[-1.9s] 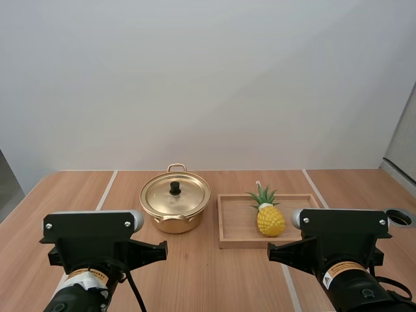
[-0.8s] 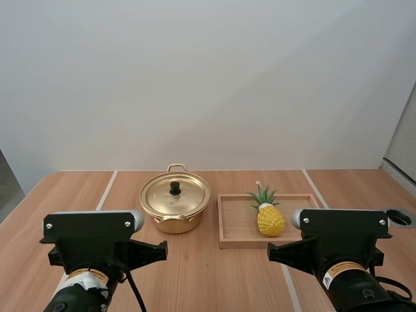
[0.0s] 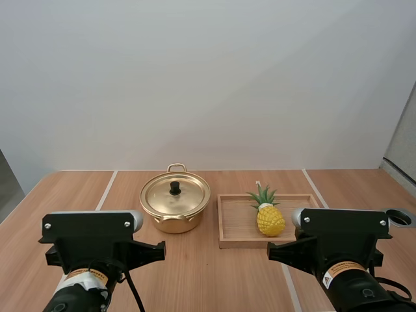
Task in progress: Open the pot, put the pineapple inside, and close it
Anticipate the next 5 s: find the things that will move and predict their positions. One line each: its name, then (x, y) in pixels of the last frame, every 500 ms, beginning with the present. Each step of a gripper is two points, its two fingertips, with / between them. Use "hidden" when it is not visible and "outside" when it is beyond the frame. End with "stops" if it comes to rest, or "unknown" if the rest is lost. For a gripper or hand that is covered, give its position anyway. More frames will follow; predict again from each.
robot's left gripper: (118, 226)/(129, 226) (96, 211)/(138, 213) (26, 59)/(101, 72) (94, 68)/(139, 81) (156, 146)/(181, 159) (164, 173)/(184, 185) (181, 172)/(198, 186) (173, 176)/(189, 191) (172, 183)/(186, 197) (174, 183)/(180, 188) (165, 39)/(175, 47)
robot's right gripper: (300, 232)/(315, 233) (296, 229)/(336, 226) (332, 124)/(390, 112) (315, 127)/(361, 117) (291, 153)/(332, 146) (284, 153)/(324, 147) (284, 156)/(324, 149) (284, 157)/(325, 150) (285, 158)/(325, 150) (284, 158)/(324, 149) (277, 166)/(314, 159)

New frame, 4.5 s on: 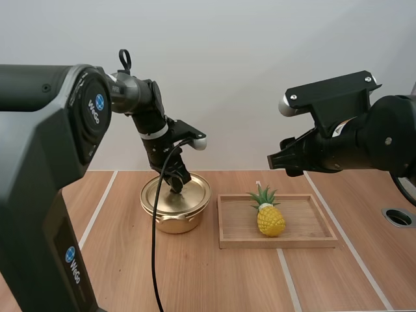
yellow toy pineapple: (268, 213) (268, 213) (268, 213) (268, 208) (264, 183) (265, 91) hidden (162, 67) (166, 135) (174, 177) (180, 190)
robot's left gripper: (174, 183)/(180, 188) (165, 39)/(175, 47) outside outside outside outside outside outside outside outside outside
robot's right gripper: (284, 158)/(324, 149) (277, 166)/(314, 159) (264, 199)/(295, 195) (253, 217)/(281, 212) (251, 221)/(275, 216) (241, 118)/(265, 112) outside (188, 14)/(218, 10) (160, 167)/(175, 155) (175, 196)/(187, 184) (179, 212)/(192, 200)

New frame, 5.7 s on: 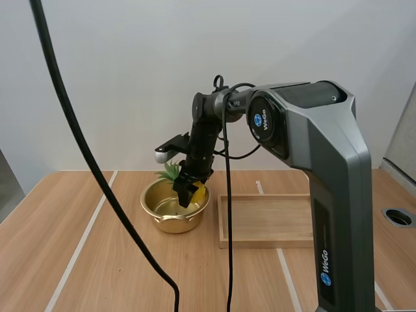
gold pot lid with black knob: hidden hidden hidden hidden hidden hidden hidden (173, 182) (174, 186) (175, 191) (174, 193)
yellow toy pineapple: (185, 186) (183, 192) (181, 197) (179, 205) (180, 205) (180, 205) (180, 205) (180, 205) hidden hidden hidden
robot's left gripper: outside outside outside outside outside outside (143, 68)/(156, 75) (168, 146)/(177, 151) (171, 178)/(179, 183) (172, 181)/(179, 186) (171, 185)/(179, 190)
robot's right gripper: (184, 205)/(197, 192) (180, 204)/(193, 192) (178, 205)/(193, 192) (187, 207)/(199, 190) (192, 133)/(211, 117) (248, 44)/(281, 31) outside outside outside stops

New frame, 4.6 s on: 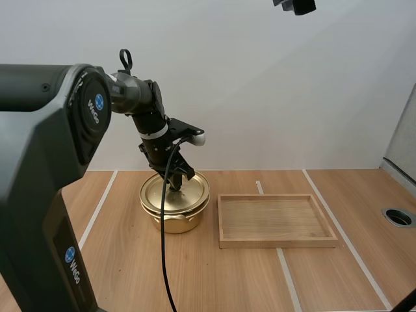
robot's left gripper: (172, 181)/(179, 186) (171, 185)/(179, 190) (165, 187)/(183, 199) (157, 73)/(187, 83) (52, 2)/(118, 12) (64, 84)/(125, 88) (48, 169)/(102, 163) (86, 214)/(129, 211) (82, 226)/(125, 221) (91, 225)/(117, 223) (105, 225)/(105, 225)
robot's right gripper: (284, 0)/outside (283, 1)/outside (283, 5)/outside (280, 21)/(326, 6) (274, 67)/(315, 61) (295, 86)/(345, 79) (290, 170)/(337, 163) (279, 221)/(319, 215) (278, 235)/(317, 236) (281, 234)/(320, 237) (298, 235)/(303, 235)

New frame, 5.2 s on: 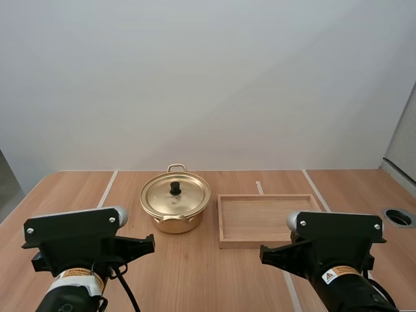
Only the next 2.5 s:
robot's left gripper: (109, 225)/(109, 225) (110, 225)/(110, 225) (118, 210)/(118, 210) (126, 219)/(126, 219) stops
robot's right gripper: (296, 236)/(300, 236) (288, 236)/(292, 236) (281, 237)/(285, 237) (294, 237)/(297, 236) (293, 236)/(297, 235) (295, 231)/(299, 230)

